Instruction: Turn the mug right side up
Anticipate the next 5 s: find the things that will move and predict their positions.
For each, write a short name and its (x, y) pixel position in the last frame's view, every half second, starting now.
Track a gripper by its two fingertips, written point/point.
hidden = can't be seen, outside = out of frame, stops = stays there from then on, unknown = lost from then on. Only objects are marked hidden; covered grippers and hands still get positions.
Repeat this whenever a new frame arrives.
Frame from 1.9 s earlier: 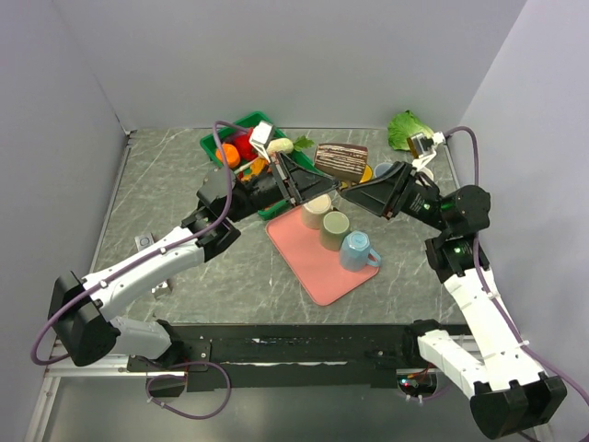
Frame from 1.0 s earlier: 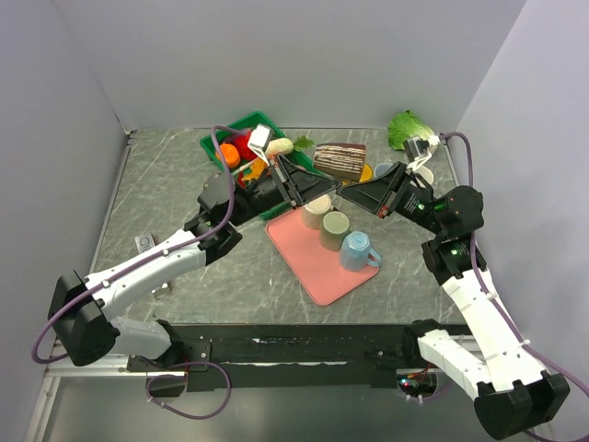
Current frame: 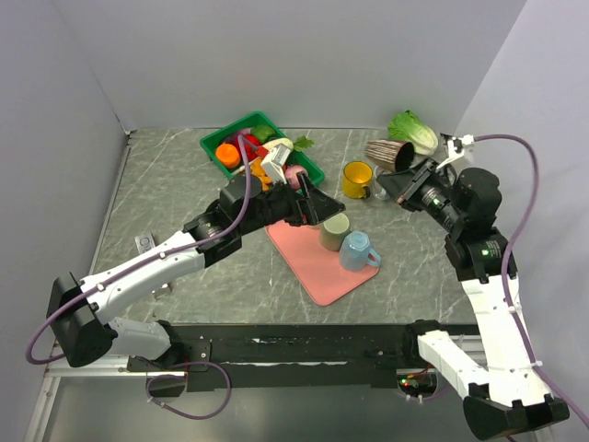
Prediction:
brown striped mug: (390, 156) hidden hidden hidden (437, 202) (439, 199) (439, 198) hidden (439, 198) stops
robot's left gripper: (323, 206)/(343, 205) (308, 206)/(334, 208) (292, 201)/(318, 206) (285, 203)/(310, 210) (282, 203)/(308, 210) (282, 203)/(308, 210) (282, 204)/(308, 210) (304, 229)/(331, 232) (321, 240)/(350, 240) (335, 249)/(361, 248) (341, 267)/(365, 267)
robot's right gripper: (379, 177)/(380, 177) (431, 217)/(433, 218) (436, 229)/(437, 229) (437, 211)/(438, 212) (432, 214)/(433, 215) (427, 210)/(441, 216) (429, 201)/(452, 214) (397, 232)/(416, 244) (385, 246)/(395, 253) (373, 257)/(379, 261) (360, 269)/(365, 272)

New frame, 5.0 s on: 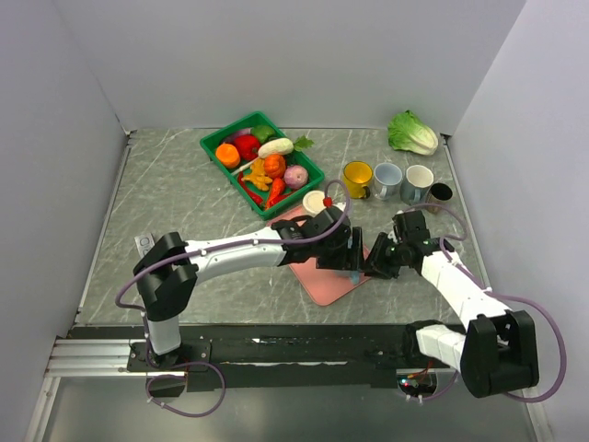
light blue faceted mug: (351, 260) (351, 261) (351, 261) (348, 261) (342, 254) (333, 235) (325, 190) (342, 160) (347, 147) (350, 146) (350, 152)
robot's left gripper: (341, 267)/(365, 268) (340, 274)/(365, 274) (348, 270)/(366, 267) (344, 270)/(350, 269) (337, 276)/(343, 276) (333, 256)/(338, 255) (322, 199)/(325, 197) (337, 170)/(338, 168) (341, 167)/(341, 166) (346, 168)/(348, 168) (346, 171)/(348, 171)
robot's right gripper: (360, 270)/(365, 273) (386, 261)/(402, 273) (396, 263)/(414, 276) (398, 263)/(416, 276) (390, 257)/(409, 269) (369, 246)/(386, 255) (357, 222)/(373, 229) (357, 187)/(358, 195) (358, 167)/(353, 177) (349, 170)/(346, 176) (348, 176)/(348, 178)

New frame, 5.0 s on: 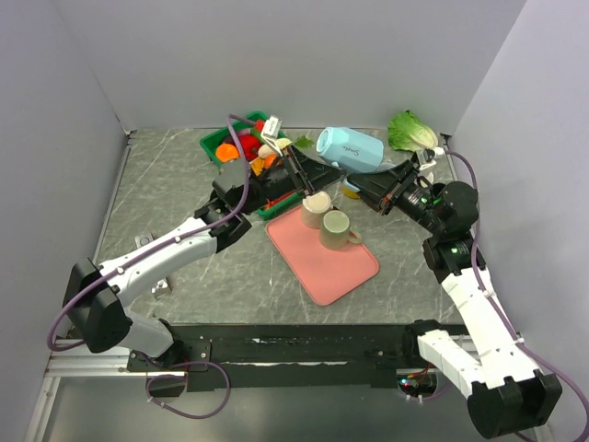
light blue faceted mug: (350, 152) (374, 168) (402, 189) (399, 201) (387, 205) (375, 209) stops
robot's left gripper: (346, 172)/(347, 171) (326, 189)/(345, 187) (316, 205)/(340, 202) (310, 209)/(336, 209) (302, 211)/(330, 214) (298, 213)/(326, 216) (297, 212)/(325, 214) (298, 217)/(325, 217) (304, 233)/(332, 226) (307, 237)/(335, 228) (308, 239)/(336, 230)
robot's right gripper: (348, 176)/(348, 179) (377, 182)/(379, 185) (406, 204)/(409, 207) (396, 215)/(400, 217) (378, 220)/(382, 221) (362, 221)/(366, 221) (366, 220)/(370, 221) (359, 215)/(381, 221) (359, 219)/(381, 227) (357, 230)/(378, 238) (351, 238)/(370, 246)

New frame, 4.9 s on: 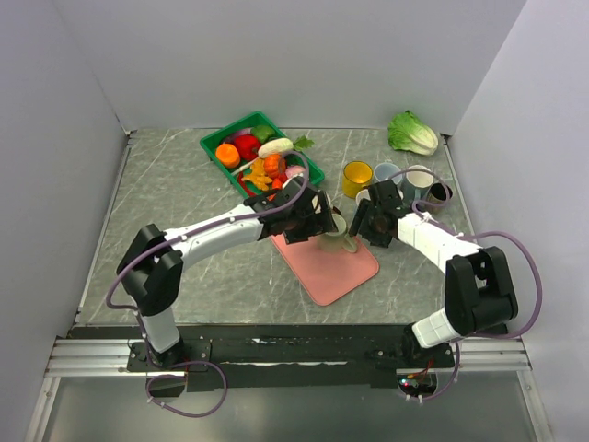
pale green mug: (335, 234) (335, 237) (336, 238) (336, 238) hidden hidden hidden (329, 211) (337, 165) (353, 158) (364, 163)
robot's left gripper: (308, 238)/(336, 229) (315, 247)/(345, 239) (331, 249)/(361, 241) (330, 250)/(344, 245) (320, 258)/(329, 256) (317, 254)/(326, 252) (318, 253)/(320, 252) (321, 239)/(324, 239) (330, 184)/(331, 184) (344, 184)/(345, 184) (355, 192)/(355, 192)
robot's right gripper: (351, 235)/(371, 243) (357, 245)/(375, 254) (382, 243)/(401, 258) (389, 246)/(408, 261) (391, 247)/(409, 262) (389, 249)/(408, 264) (387, 249)/(406, 264) (356, 233)/(372, 244) (350, 215)/(354, 215) (360, 203)/(358, 196) (356, 196)/(355, 194)

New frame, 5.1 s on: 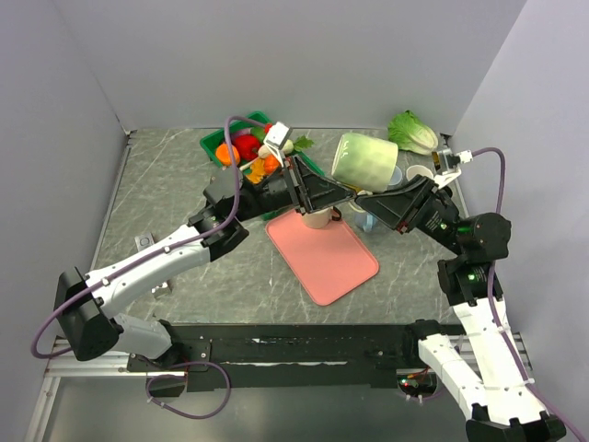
pale green mug: (365, 164) (372, 164) (392, 171) (415, 194) (405, 217) (401, 221) stops
robot's left gripper: (355, 192)/(355, 192) (359, 190)/(360, 191) (351, 197)/(368, 199) (320, 208)/(346, 205) (308, 208)/(335, 205) (298, 205)/(326, 202) (300, 207)/(326, 204) (303, 209)/(329, 205) (294, 212)/(322, 200) (312, 207)/(333, 183) (313, 219)/(331, 195)
robot's right gripper: (356, 195)/(355, 194) (359, 191)/(359, 191) (384, 194)/(386, 195) (419, 218)/(423, 220) (403, 235)/(407, 236) (398, 232)/(402, 233) (394, 231)/(399, 233) (387, 228)/(407, 237) (391, 216)/(416, 234) (398, 216)/(422, 237) (395, 230)/(418, 251)

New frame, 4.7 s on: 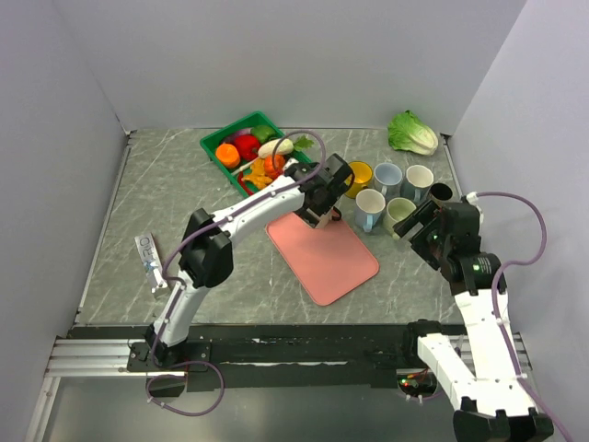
cream mug: (318, 209) hidden hidden hidden (305, 213) (306, 214) (328, 197) (363, 168) (382, 147) (377, 141) (375, 140)
robot's left gripper: (317, 219)/(336, 194) (313, 223)/(330, 199) (317, 221)/(332, 203) (316, 226)/(325, 216) (316, 222)/(317, 221) (316, 224)/(318, 223) (328, 214)/(330, 213) (365, 178)/(367, 178) (372, 171)/(372, 171) (364, 174)/(364, 175) (364, 174)/(364, 175)
robot's right gripper: (396, 226)/(418, 247) (396, 232)/(419, 253) (398, 232)/(422, 253) (398, 232)/(422, 252) (398, 230)/(422, 250) (398, 229)/(422, 249) (391, 220)/(414, 239) (370, 195)/(389, 201) (369, 182)/(381, 178) (368, 177)/(371, 174) (367, 176)/(366, 176)

